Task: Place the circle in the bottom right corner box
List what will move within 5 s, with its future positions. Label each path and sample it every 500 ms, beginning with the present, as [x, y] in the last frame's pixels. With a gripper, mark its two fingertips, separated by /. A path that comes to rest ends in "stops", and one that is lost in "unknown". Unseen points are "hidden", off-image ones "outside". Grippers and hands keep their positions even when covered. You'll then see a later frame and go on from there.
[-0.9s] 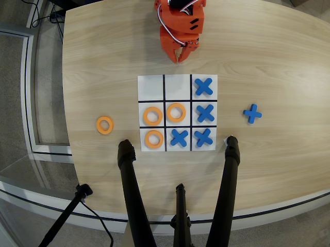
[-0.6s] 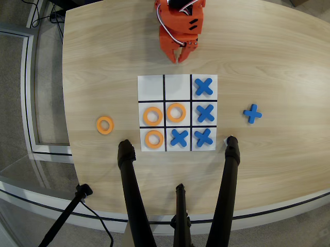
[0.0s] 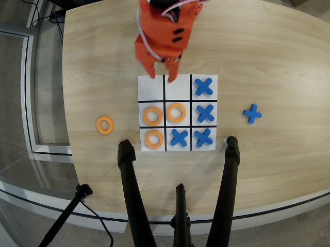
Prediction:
orange ring: [105, 125] [105, 125] hidden hidden hidden hidden [140, 89] [147, 85] [150, 87] stops
gripper: [156, 78]/[165, 80] [111, 120]/[121, 127] [107, 126]/[115, 132] [108, 128]/[116, 133] [110, 123]/[117, 127] [113, 110]/[114, 111] [140, 98]/[142, 99] [156, 87]/[158, 87] [157, 90]/[159, 90] [157, 90]/[160, 91] [161, 103]/[168, 104]

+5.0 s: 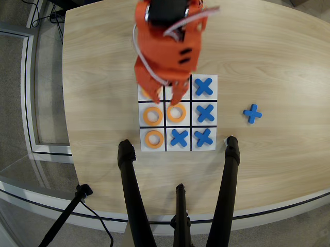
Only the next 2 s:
gripper: [161, 103]/[168, 104] [177, 69]/[183, 69] [173, 61]/[173, 61] [128, 17]/[128, 17] [128, 11]/[128, 11]

